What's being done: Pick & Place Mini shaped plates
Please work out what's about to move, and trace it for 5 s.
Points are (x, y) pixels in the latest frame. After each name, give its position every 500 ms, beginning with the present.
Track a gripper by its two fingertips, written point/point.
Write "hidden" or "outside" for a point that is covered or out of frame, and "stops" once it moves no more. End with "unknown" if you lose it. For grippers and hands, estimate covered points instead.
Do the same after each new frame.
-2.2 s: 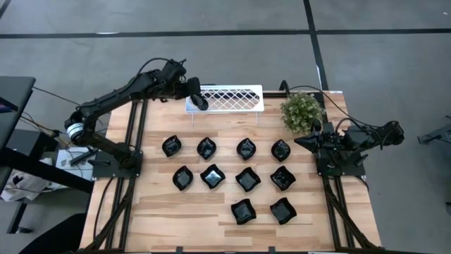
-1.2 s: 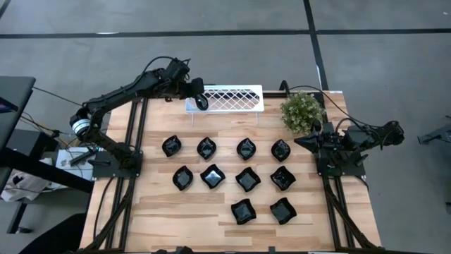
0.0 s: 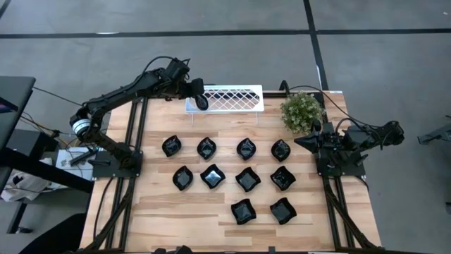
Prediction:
robot's left gripper: (194, 95)/(196, 94) (190, 94)/(191, 94) (192, 97)/(193, 97) (206, 111)/(206, 111) (210, 138)/(210, 138) (204, 149)/(204, 149) (205, 157)/(209, 156) (208, 169)/(213, 170) (208, 167)/(213, 169) stops

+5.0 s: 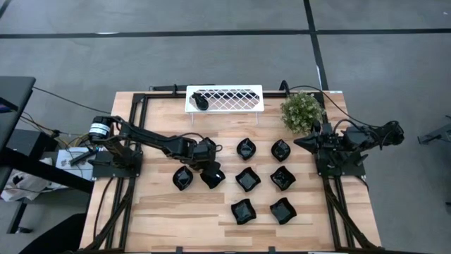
black square mini plate: (213, 176) (212, 176) (214, 174) (217, 170) (226, 156) (232, 140) (232, 117) (230, 105) (229, 102) (227, 99) (226, 98)
robot's left gripper: (205, 168)/(210, 170) (204, 170)/(208, 171) (206, 170)/(208, 171) (209, 166)/(209, 166) (220, 150)/(220, 150) (225, 139)/(225, 139) (226, 109)/(226, 109) (218, 94)/(218, 95) (219, 91)/(219, 91) (219, 94)/(219, 94) (217, 95)/(217, 95)

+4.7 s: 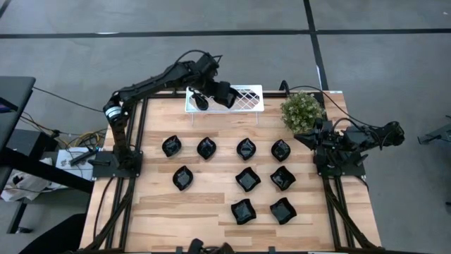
robot's left gripper: (218, 94)/(218, 94) (216, 95)/(216, 95) (215, 98)/(215, 98) (214, 95)/(217, 96) (213, 90)/(216, 91) (224, 105)/(227, 106) (234, 127)/(237, 129) (233, 139)/(236, 141) (222, 139)/(225, 141) stops
robot's right gripper: (293, 136)/(293, 136) (293, 136)/(293, 136) (293, 136)/(293, 136) (293, 136)/(293, 136) (293, 136)/(293, 136) (293, 137)/(293, 137) (294, 146)/(294, 146) (285, 155)/(285, 155) (278, 162)/(278, 162) (271, 166)/(271, 166) (265, 172)/(265, 169)

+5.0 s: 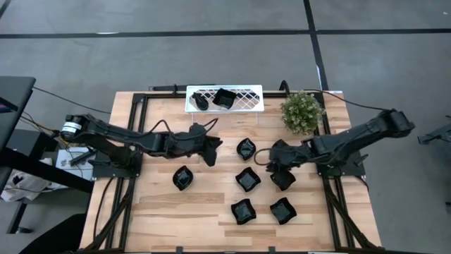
robot's left gripper: (221, 139)/(223, 142) (218, 146)/(219, 149) (217, 147)/(219, 149) (211, 138)/(213, 141) (208, 138)/(210, 141) (207, 138)/(208, 141) (199, 131)/(201, 134) (198, 136)/(200, 139) (197, 135)/(198, 138) stops
robot's right gripper: (265, 172)/(265, 169) (260, 174)/(261, 170) (256, 172)/(256, 169) (256, 172)/(256, 169) (255, 172)/(255, 169) (255, 172)/(255, 169) (254, 173)/(255, 170) (252, 174)/(252, 171) stops

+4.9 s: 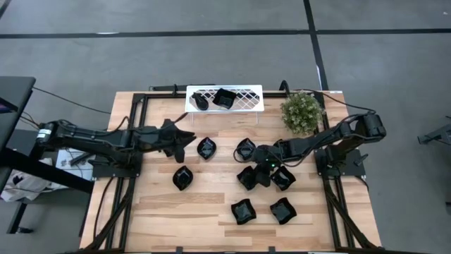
black square mini plate: (249, 178) (253, 181) (252, 181) (249, 181) (245, 180) (240, 178) (234, 175) (228, 168) (223, 152) (222, 133) (224, 116)
robot's left gripper: (195, 134)/(196, 137) (192, 137)/(193, 140) (192, 137)/(193, 140) (192, 137)/(193, 140) (192, 137)/(193, 140) (192, 141)/(193, 145) (184, 140)/(185, 143) stops
robot's right gripper: (252, 175)/(252, 172) (248, 177)/(249, 174) (249, 177)/(250, 174) (248, 176)/(249, 175) (246, 174)/(246, 174) (241, 172)/(241, 172) (236, 170)/(236, 170) (231, 160)/(231, 160) (226, 145)/(226, 145) (225, 116)/(225, 116) (234, 90)/(234, 90)

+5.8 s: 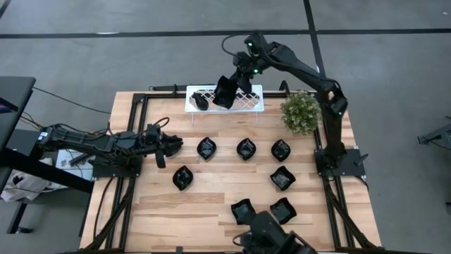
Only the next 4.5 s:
black square mini plate: (226, 89) (225, 91) (225, 95) stops
robot's right gripper: (228, 82)/(228, 82) (226, 84)/(226, 84) (228, 87)/(228, 87) (228, 86)/(228, 86) (227, 85)/(227, 85) (227, 86)/(227, 86) (227, 88)/(227, 86) (228, 87)/(228, 85) (235, 101)/(234, 99) (240, 107)/(240, 104)

